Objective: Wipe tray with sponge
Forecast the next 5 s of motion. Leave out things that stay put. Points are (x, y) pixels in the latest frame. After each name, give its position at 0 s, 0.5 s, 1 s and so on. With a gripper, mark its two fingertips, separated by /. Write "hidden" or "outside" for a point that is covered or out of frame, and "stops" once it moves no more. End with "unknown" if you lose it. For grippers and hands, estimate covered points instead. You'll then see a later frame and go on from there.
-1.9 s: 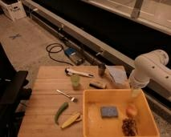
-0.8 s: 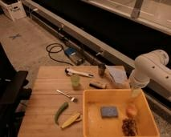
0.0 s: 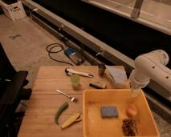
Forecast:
blue-grey sponge: (109, 112) (109, 112) (109, 112) (109, 112) (109, 112) (109, 112) (109, 112) (110, 112) (111, 111) (113, 111) (113, 107)
robot's right gripper: (131, 95)/(126, 79) (131, 95)/(126, 79) (124, 98)/(117, 82) (121, 107)/(113, 90) (120, 107)/(112, 91) (116, 114)/(108, 99) (112, 119)/(105, 104) (111, 119)/(106, 105) (110, 112)/(109, 109) (114, 113)/(113, 111) (112, 108)/(112, 107)

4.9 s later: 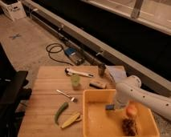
blue-grey sponge: (113, 107) (114, 107) (115, 108) (115, 108) (111, 112) (112, 114) (113, 109) (109, 109) (108, 111) (111, 109) (111, 110)
robot's right gripper: (113, 108)/(112, 107) (108, 111)/(107, 110) (113, 116)/(112, 115) (115, 107)/(115, 106) (109, 110)/(108, 109) (112, 117)/(112, 116) (116, 107)/(116, 106) (107, 110)/(107, 109) (110, 116)/(110, 115) (118, 111)/(117, 110) (110, 110)/(109, 109)

